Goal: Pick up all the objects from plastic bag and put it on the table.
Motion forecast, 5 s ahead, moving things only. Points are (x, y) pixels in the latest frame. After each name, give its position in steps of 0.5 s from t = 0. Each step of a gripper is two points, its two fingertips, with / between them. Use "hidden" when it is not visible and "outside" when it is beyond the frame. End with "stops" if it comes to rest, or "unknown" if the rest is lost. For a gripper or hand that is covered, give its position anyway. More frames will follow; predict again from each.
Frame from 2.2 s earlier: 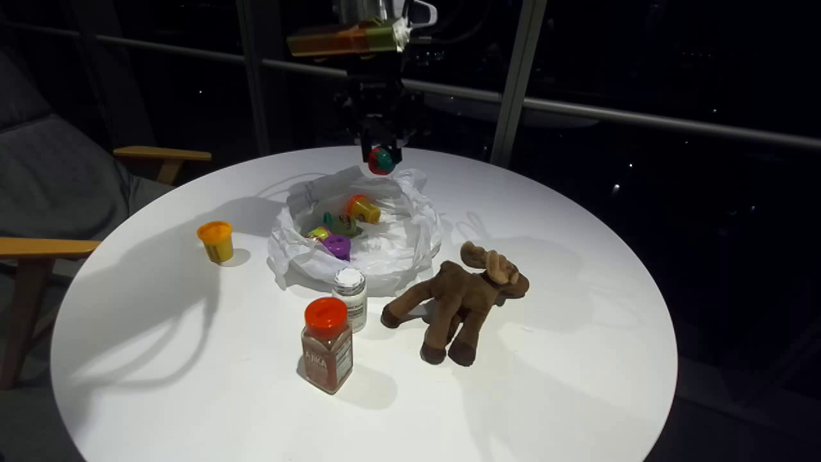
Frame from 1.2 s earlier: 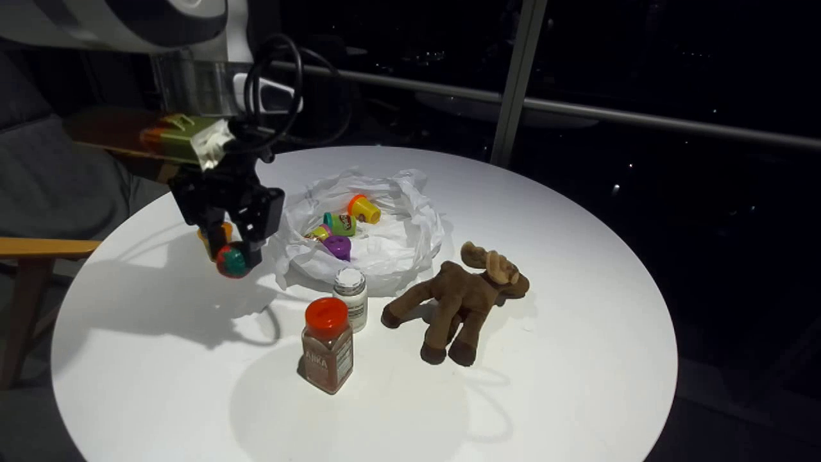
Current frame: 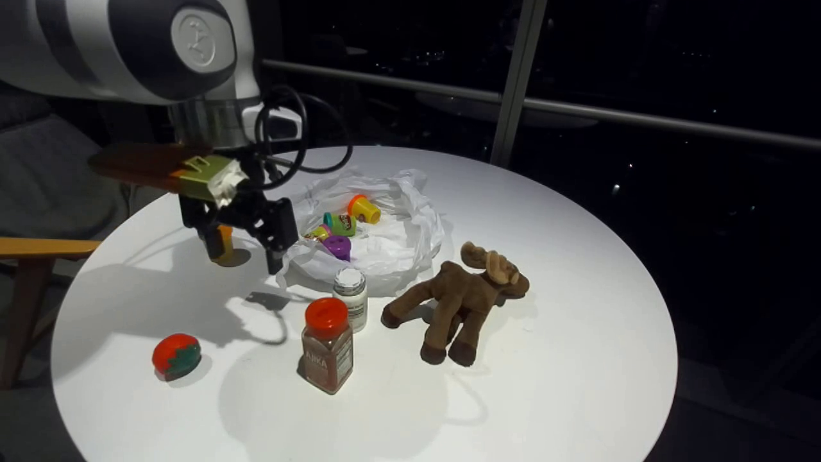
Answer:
red toy strawberry: (177, 355) (152, 368) (183, 363) (210, 352) (215, 342) (212, 344) (205, 351) (197, 350) stops
yellow tub with orange lid: (364, 209) (364, 209) (364, 209) (364, 209) (366, 209) (369, 208) (375, 205) (386, 193) (387, 181) (336, 205) (265, 218)
gripper: (275, 269)/(220, 256) (318, 197)/(267, 187) (329, 188)/(277, 182) (337, 185)/(285, 189) (356, 202)/(313, 215) (383, 194)/(347, 209) (386, 204)/(365, 214) (396, 193)/(380, 201) (400, 177)/(381, 185) (346, 214)/(324, 220) (311, 199)/(284, 206)

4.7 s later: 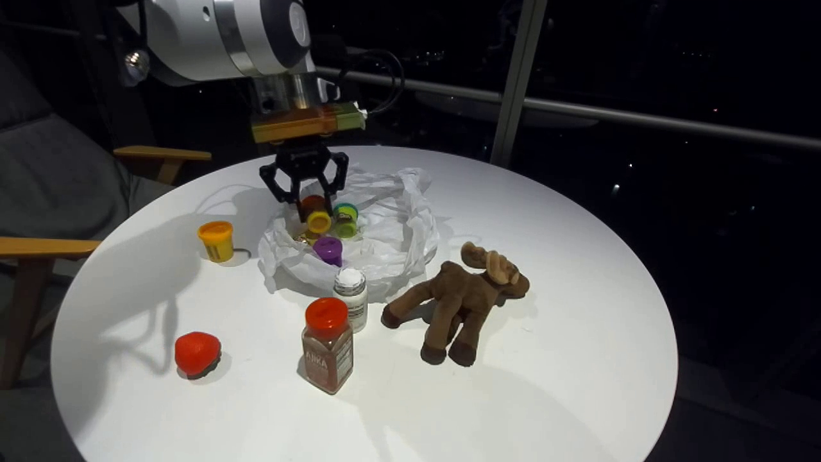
yellow tub with orange lid: (316, 214) (240, 219) (172, 226) (154, 250) (180, 271) (194, 277) (187, 276) (178, 275) (184, 275) stops
gripper: (330, 215)/(306, 221) (296, 199)/(266, 206) (184, 231)/(144, 236) (170, 251)/(135, 252) (202, 270)/(172, 270) (211, 281)/(184, 280) (234, 262)/(185, 256) (269, 197)/(218, 190) (298, 194)/(262, 188) (324, 202)/(316, 201) (305, 221)/(299, 220)

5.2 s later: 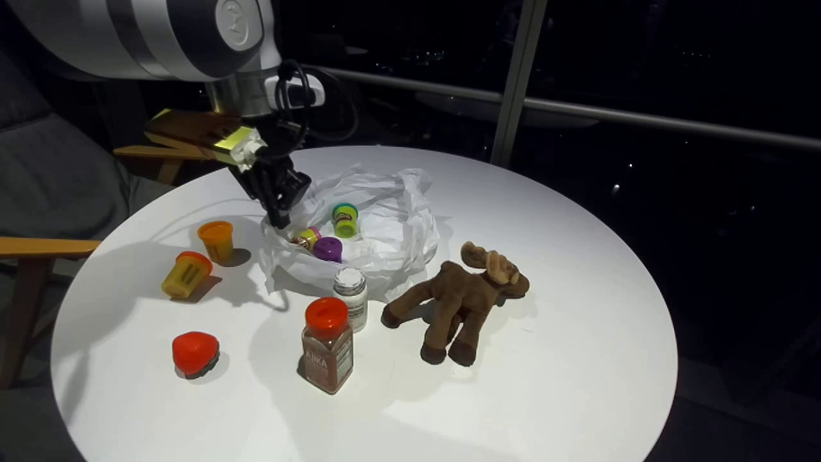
gripper: (284, 226)/(278, 224) (260, 257)/(254, 255) (260, 261)/(254, 259) (269, 199)/(263, 198) (277, 193)/(249, 186) (300, 137)/(242, 130) (340, 185)/(284, 181) (338, 202)/(286, 202) (365, 210)/(318, 214) (376, 220)/(332, 224) (359, 223)/(337, 225)

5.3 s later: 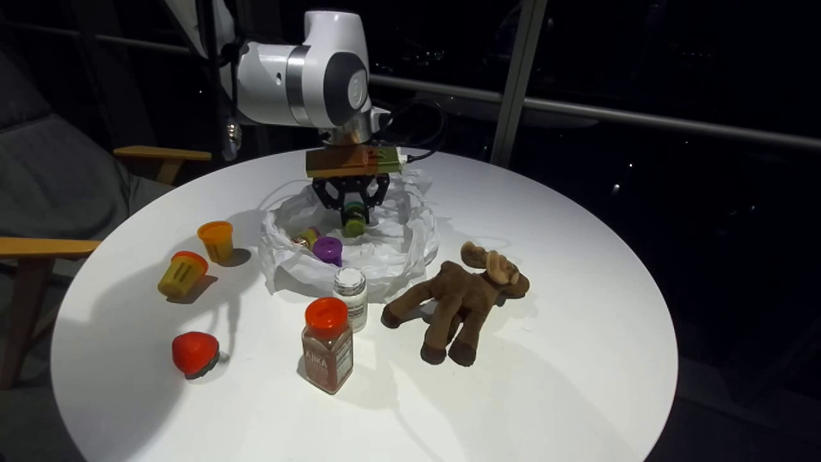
green tub with teal lid: (354, 219) (367, 200) (332, 180) (272, 227) (212, 275) (206, 288) (218, 299) (222, 299) stops
gripper: (366, 222)/(345, 224) (381, 205)/(360, 206) (349, 186)/(323, 186) (286, 213)/(253, 214) (236, 279)/(201, 279) (228, 290)/(197, 289) (236, 303)/(208, 301) (262, 283)/(207, 274) (299, 228)/(244, 218) (323, 226)/(272, 215) (338, 238)/(292, 226)

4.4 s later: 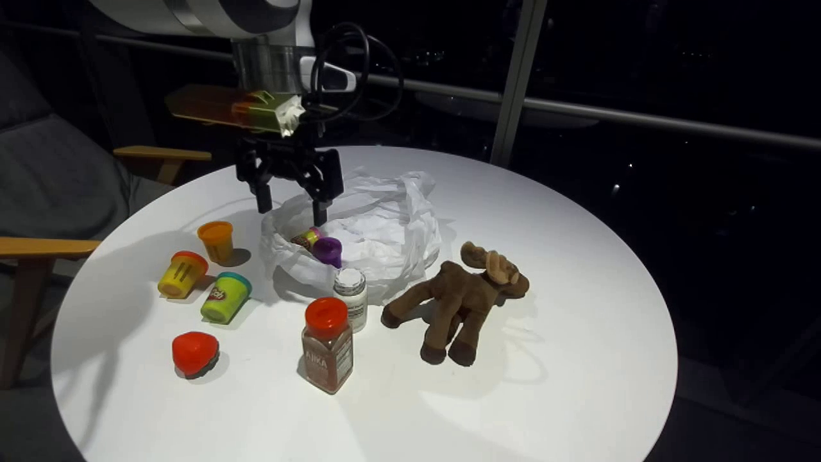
purple plastic cup: (328, 252) (328, 252) (328, 252) (328, 253) (330, 252) (349, 214) (317, 200) (264, 235) (269, 287) (276, 324) (278, 330)
gripper: (320, 223)/(268, 212) (335, 236)/(287, 224) (349, 246)/(304, 234) (340, 257)/(313, 249) (341, 255)/(317, 248) (362, 212)/(337, 206) (333, 192)/(301, 186) (277, 227)/(241, 221) (282, 280)/(247, 275) (292, 322)/(258, 316) (305, 312)/(249, 303)

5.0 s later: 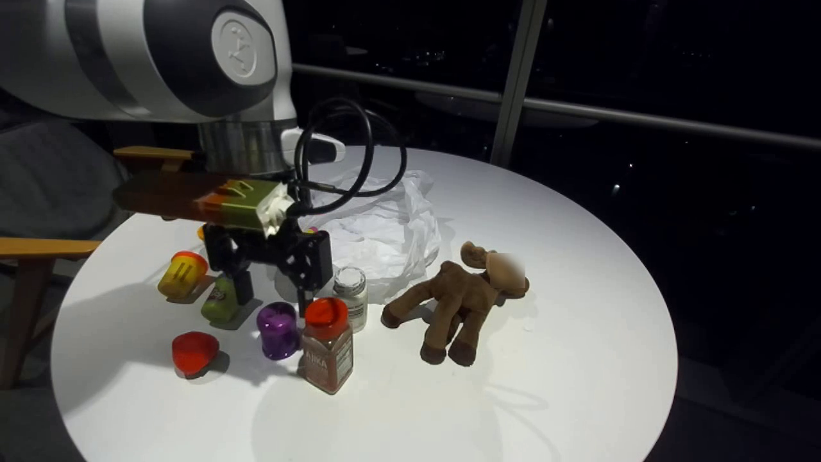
gripper: (305, 312)/(249, 303) (320, 221)/(261, 212) (319, 232)/(268, 222) (331, 230)/(285, 220) (352, 224)/(308, 213) (337, 243)/(293, 232) (324, 246)/(279, 236) (330, 251)/(285, 244) (330, 242)/(297, 237) (333, 243)/(325, 241) (350, 235)/(329, 234)

